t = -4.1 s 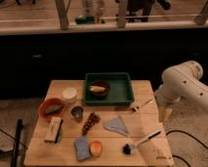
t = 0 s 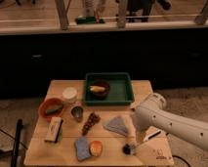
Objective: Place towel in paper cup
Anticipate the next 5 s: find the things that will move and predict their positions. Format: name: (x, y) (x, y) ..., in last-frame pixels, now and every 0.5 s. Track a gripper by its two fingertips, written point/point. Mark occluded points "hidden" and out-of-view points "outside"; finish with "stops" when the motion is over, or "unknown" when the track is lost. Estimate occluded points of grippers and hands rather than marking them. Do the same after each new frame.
robot's right gripper: (139, 141)/(132, 118) (137, 141)/(129, 119) (135, 141)/(126, 119) (134, 140)/(125, 118) (130, 138)/(121, 116) (128, 136)/(119, 116) (122, 134)/(115, 118) (119, 128)/(117, 124) (119, 127)/(119, 126) (121, 131)/(116, 121) (123, 135)/(114, 117)

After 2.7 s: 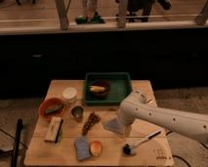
grey folded towel: (117, 126) (117, 126) (117, 126) (117, 127) (117, 127) (117, 127) (117, 127) (115, 124) (113, 121) (111, 118) (109, 114)
robot's right gripper: (126, 136)/(117, 116) (120, 132)/(115, 121) (118, 127)/(118, 125) (120, 128)/(118, 125) (122, 134)/(115, 119) (123, 135)/(115, 117) (124, 135)/(115, 117) (122, 132)/(116, 121) (120, 125)/(120, 124) (118, 122)/(118, 121) (115, 117)/(114, 116)

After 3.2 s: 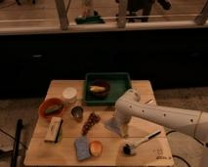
grey folded towel: (117, 126) (114, 123) (112, 120) (110, 116) (108, 113) (105, 110) (103, 106) (101, 103) (99, 100) (96, 96) (94, 93)
robot's right gripper: (123, 135)/(115, 118) (121, 129)/(118, 123) (121, 124)/(120, 123) (117, 120)/(116, 119) (113, 115)/(112, 114) (111, 111)/(110, 110) (109, 108)/(108, 107) (106, 105)/(106, 104) (104, 102)/(103, 101) (101, 97)/(100, 96) (99, 95)/(98, 94)

